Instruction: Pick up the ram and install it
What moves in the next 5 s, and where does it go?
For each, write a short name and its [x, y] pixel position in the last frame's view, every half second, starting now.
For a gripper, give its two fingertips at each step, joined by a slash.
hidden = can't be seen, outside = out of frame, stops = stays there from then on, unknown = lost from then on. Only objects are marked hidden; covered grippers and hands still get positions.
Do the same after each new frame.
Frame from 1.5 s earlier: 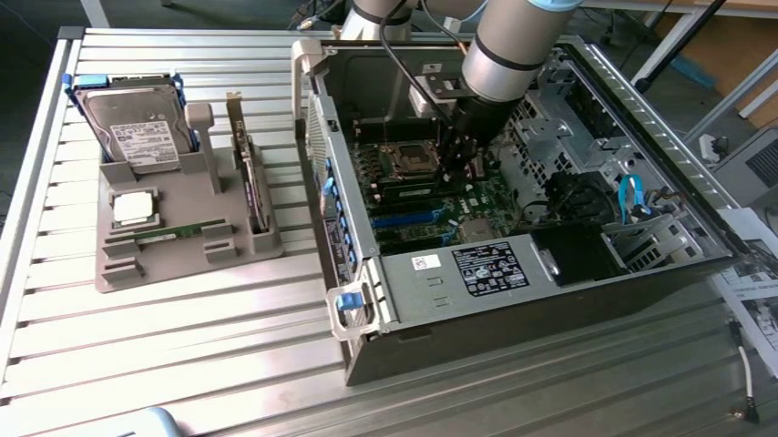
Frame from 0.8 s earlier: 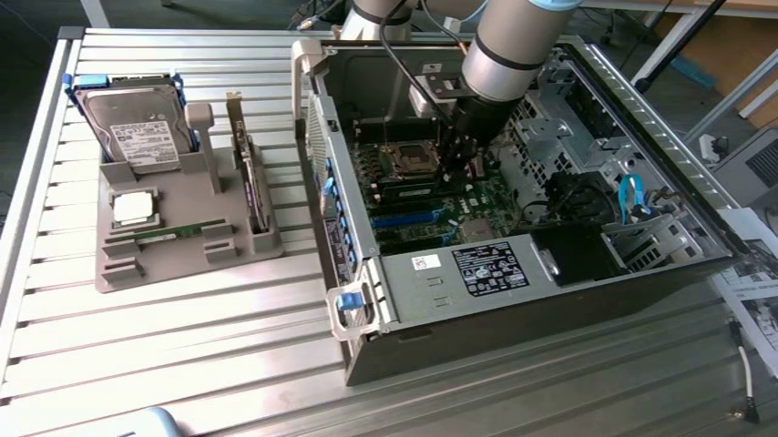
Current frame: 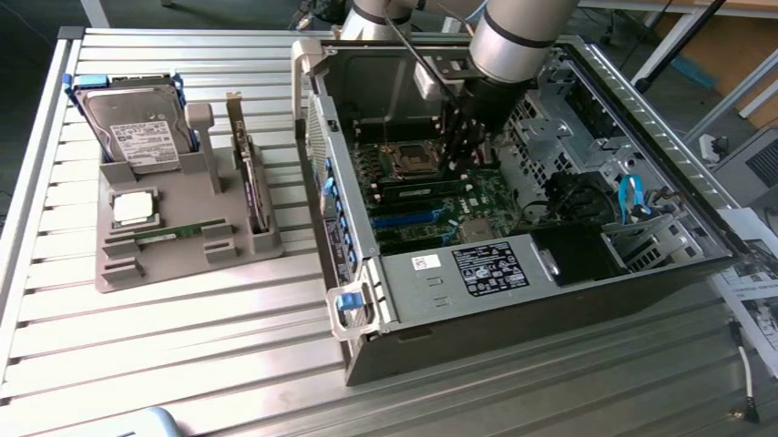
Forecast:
black robot gripper: [439, 176]/[438, 172] [440, 173]/[439, 169] [441, 170]/[440, 166] [442, 166]/[441, 163] [443, 163]/[442, 159] [444, 159]/[443, 155] [446, 152]/[445, 148] [449, 146]/[447, 142] [451, 140]/[449, 136] [452, 134]/[451, 131] [453, 131]/[452, 127]

